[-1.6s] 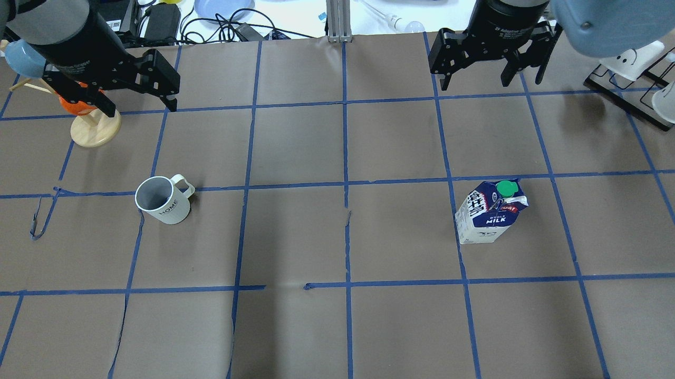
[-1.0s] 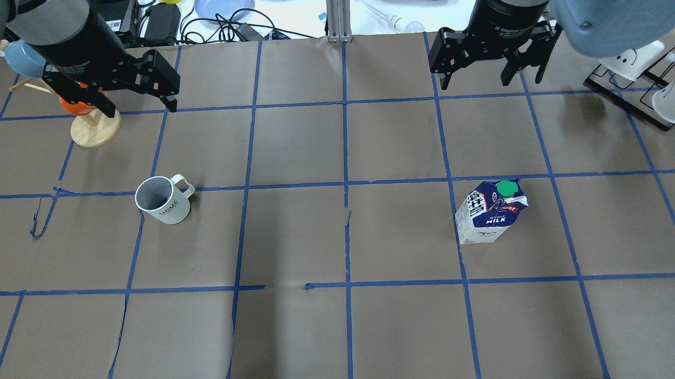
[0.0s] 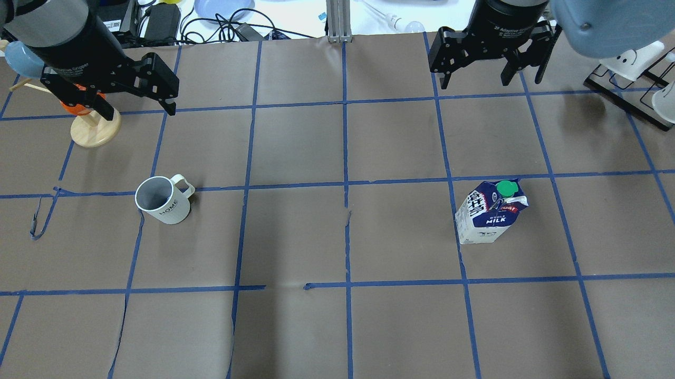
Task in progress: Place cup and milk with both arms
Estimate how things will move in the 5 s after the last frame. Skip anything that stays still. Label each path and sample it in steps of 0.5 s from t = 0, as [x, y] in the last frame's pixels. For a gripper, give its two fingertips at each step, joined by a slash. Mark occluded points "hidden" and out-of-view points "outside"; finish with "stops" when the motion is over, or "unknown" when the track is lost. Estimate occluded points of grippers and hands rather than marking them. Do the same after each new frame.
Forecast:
white mug: [166, 199] [166, 199] [166, 199] [166, 199] [166, 199] [166, 199] [166, 197] [169, 184] [199, 170] [282, 170] [329, 164]
robot's left gripper: [114, 116]/[171, 110] [113, 114]/[170, 108] [77, 118]/[129, 115] [73, 156]/[117, 152] [103, 179]/[143, 176] [122, 189]/[157, 186] [140, 197]/[161, 195] [144, 188]/[146, 187] [177, 169]/[179, 168] [270, 169]/[272, 168] [312, 169]/[314, 168]

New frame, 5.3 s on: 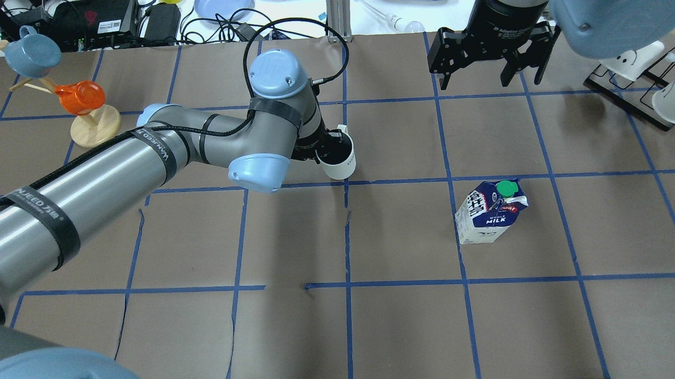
blue and white milk carton: [489, 212] [489, 212] [489, 212] [489, 212] [489, 212] [489, 212] [489, 212] [489, 212] [491, 208] [489, 175] [465, 126]
robot's left gripper: [319, 158]/[321, 158] [322, 155]/[324, 155] [309, 143]/[325, 139] [220, 118]/[261, 113] [150, 113]/[201, 110] [129, 113]/[184, 111] stops
robot's right gripper: [445, 84]/[501, 81] [445, 84]/[502, 81] [445, 84]/[502, 81] [445, 89]/[501, 86] [456, 121]/[508, 114] [479, 154]/[529, 146] [483, 184]/[532, 180] [481, 197]/[527, 194] [493, 199]/[513, 198] [492, 163]/[513, 162] [471, 99]/[491, 99]

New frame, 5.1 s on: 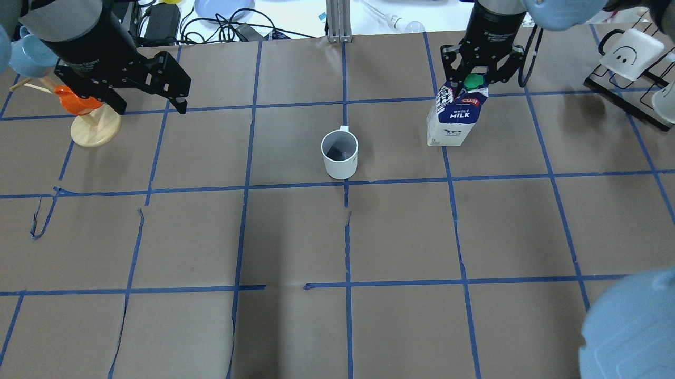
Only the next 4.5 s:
blue and white milk carton: [457, 112] [424, 123] [392, 135] [381, 140] stops
robot's right gripper: [458, 94]/[478, 95] [407, 107]/[425, 108] [382, 121]/[400, 122] [376, 128]/[394, 128] [371, 131]/[401, 131] [369, 117]/[414, 116] [389, 114]/[443, 110] [415, 119]/[473, 114] [442, 86]/[502, 82] [448, 76]/[509, 73]

